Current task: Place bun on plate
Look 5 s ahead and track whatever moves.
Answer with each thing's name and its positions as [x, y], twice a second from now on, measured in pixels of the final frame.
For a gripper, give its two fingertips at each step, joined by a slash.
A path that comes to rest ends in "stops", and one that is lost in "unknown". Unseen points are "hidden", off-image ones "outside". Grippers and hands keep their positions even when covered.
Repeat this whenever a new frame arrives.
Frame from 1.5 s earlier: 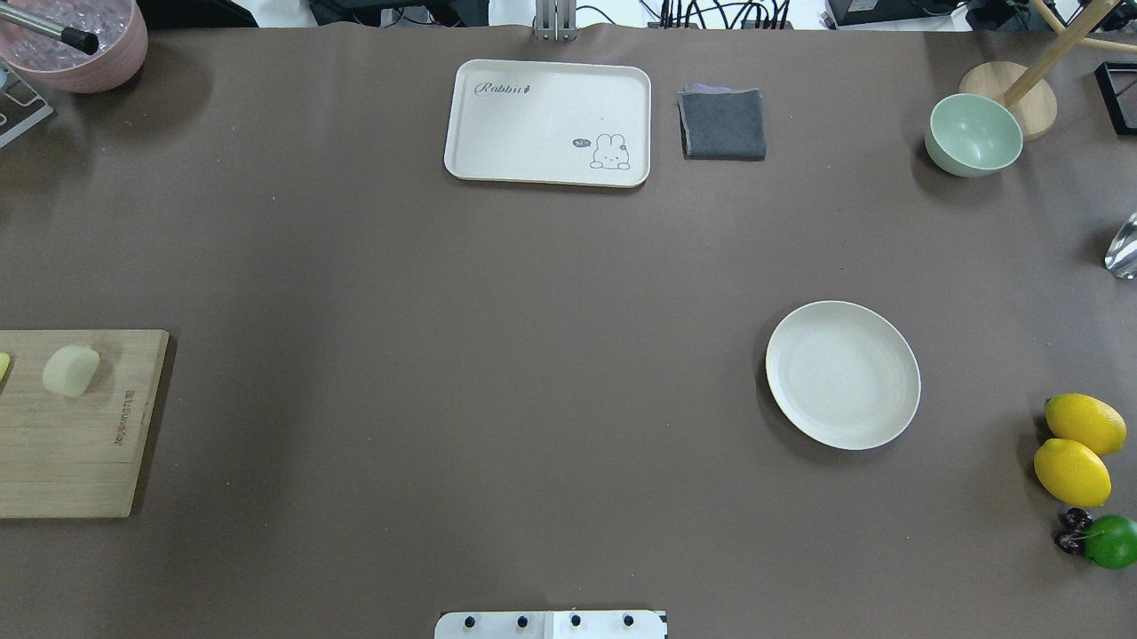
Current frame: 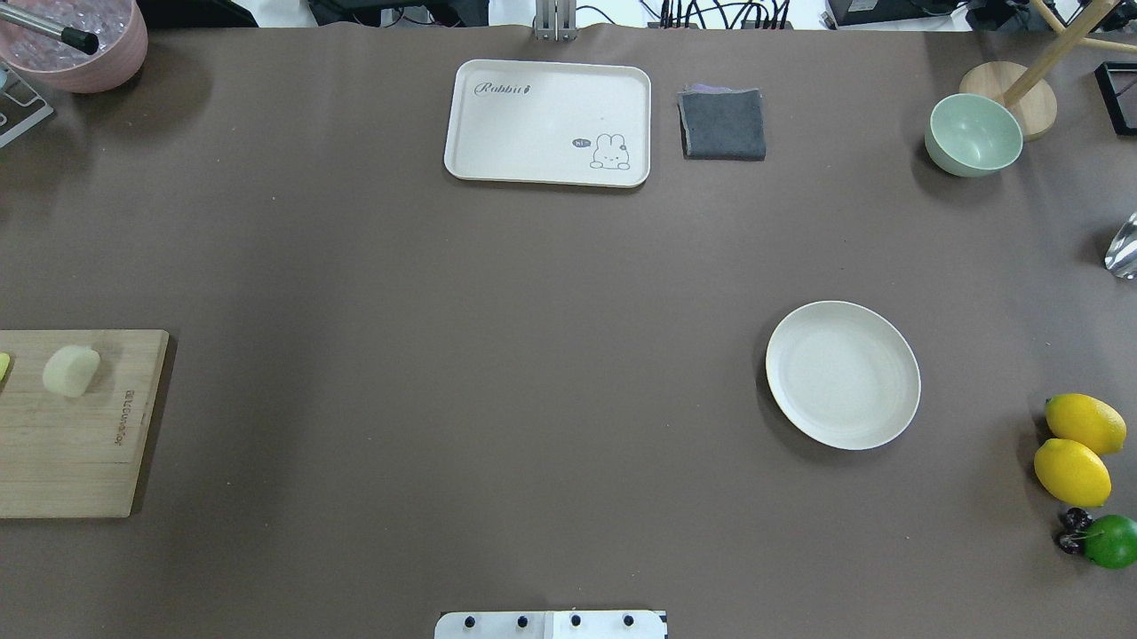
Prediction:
round white plate: [844, 375] [844, 375] [844, 375] [844, 375] [844, 375] [844, 375] [844, 375] [839, 372] [821, 355] [738, 331] [615, 333]
robot's right gripper: outside outside [1127, 228]/outside [960, 275]/[1022, 275] [876, 339]/[937, 342] [865, 365]/[926, 367] [877, 371]/[918, 373] [890, 370]/[901, 370] [891, 350]/[895, 350] [805, 303]/[808, 303] [684, 338]/[687, 338]

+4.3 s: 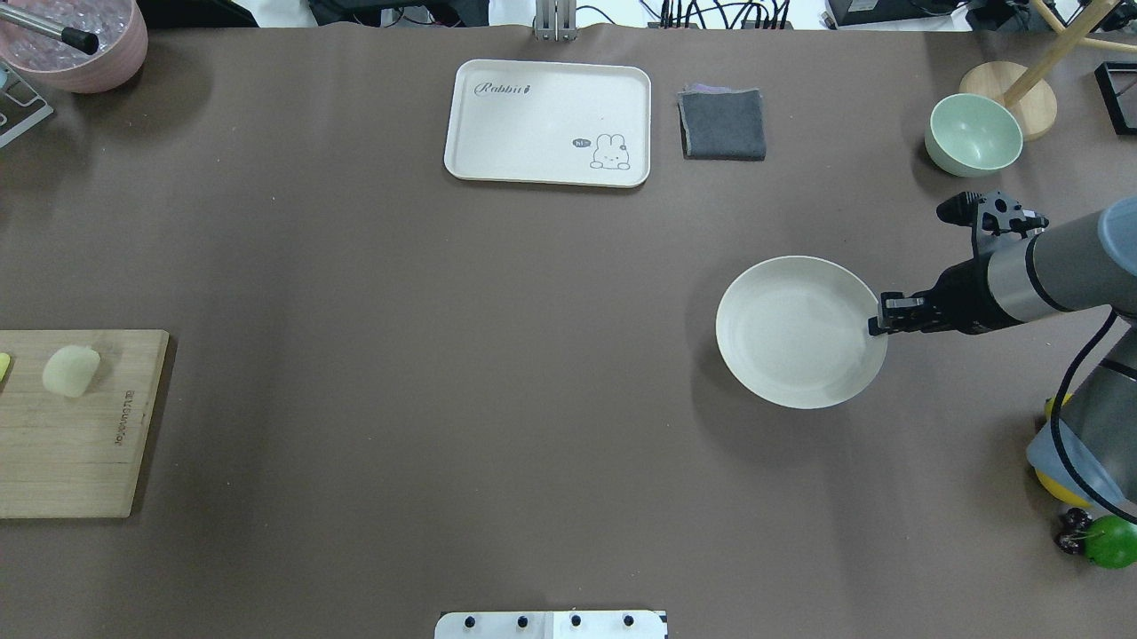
round white plate: [801, 332] [672, 329] [580, 354] [546, 370] [547, 352] [550, 338] stops
robot's left gripper: outside outside outside/[34, 250] [43, 270]/[103, 280] [48, 276]/[108, 287] [45, 279]/[105, 289] [38, 284]/[98, 295] [13, 315]/[73, 332] [20, 345]/[80, 368] [37, 355]/[88, 378] [47, 360]/[87, 377]
robot's right gripper: [867, 327]/[870, 327] [736, 310]/[739, 311] [644, 362]/[647, 362] [613, 375]/[616, 376] [615, 354]/[618, 354] [617, 342]/[622, 343] [579, 327]/[627, 337] [605, 284]/[667, 303] [657, 241]/[718, 264] [670, 231]/[732, 254] [672, 230]/[734, 254]

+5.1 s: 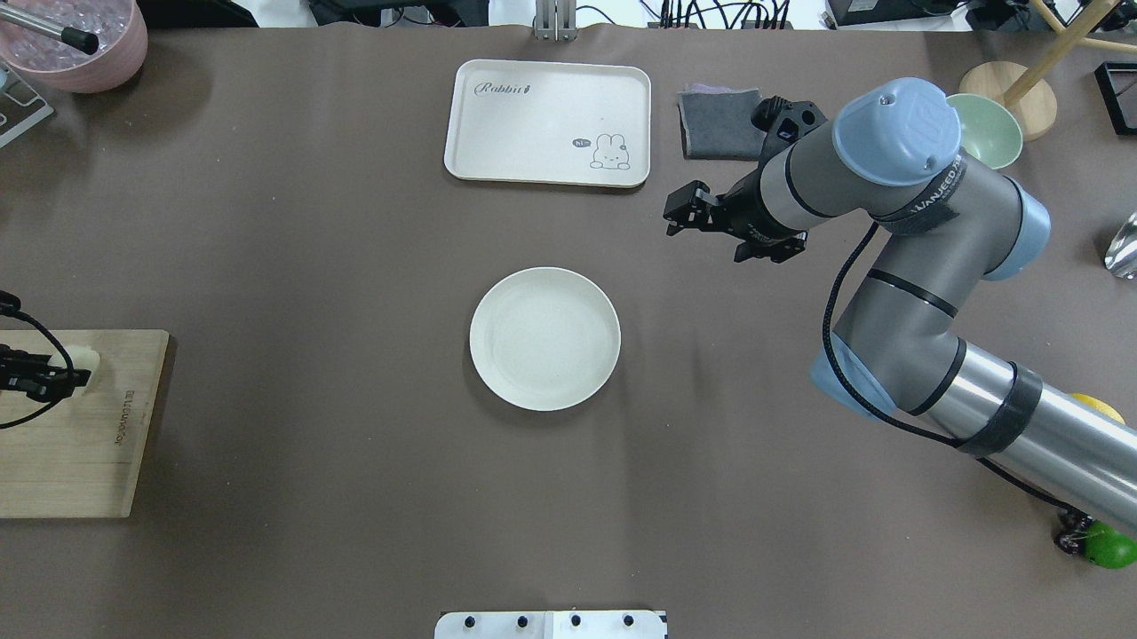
pale steamed bun: [71, 371] [71, 370] [67, 360] [169, 308] [271, 256] [372, 269] [472, 324] [538, 358] stops
robot's left gripper: [50, 361]/[84, 376] [54, 365]/[75, 375] [65, 349]/[82, 356] [124, 275]/[142, 281] [227, 218]/[250, 222] [395, 280]/[418, 282] [484, 334]/[506, 335] [528, 351]/[549, 352] [528, 347]/[551, 349] [520, 350]/[550, 352] [511, 346]/[568, 350]
robot's right gripper: [672, 230]/[734, 254] [670, 230]/[732, 254] [674, 227]/[736, 251] [719, 227]/[781, 250] [874, 243]/[938, 256] [1051, 276]/[1116, 276] [1128, 291]/outside [1135, 295]/outside outside [1134, 295]/outside [1129, 290]/outside

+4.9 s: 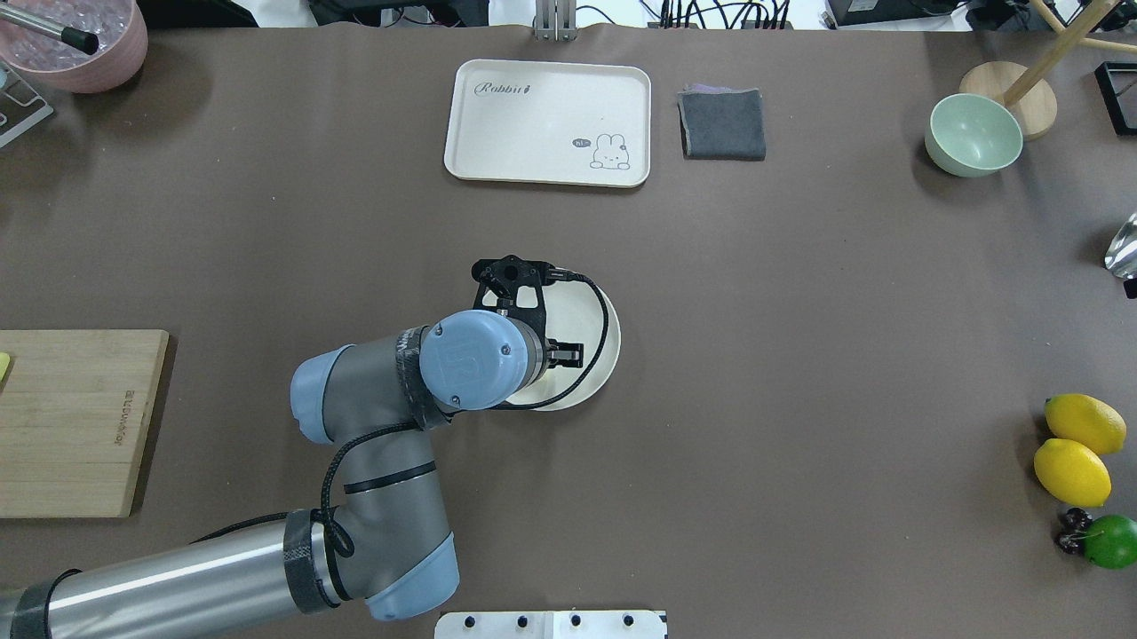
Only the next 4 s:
robot's left gripper: [513, 348]/[563, 351] [464, 279]/[537, 285] [314, 178]/[386, 193] [159, 151]/[235, 165] outside/[29, 143] outside outside outside outside
robot's right gripper: [1129, 291]/outside [1129, 289]/outside outside outside outside outside outside outside outside

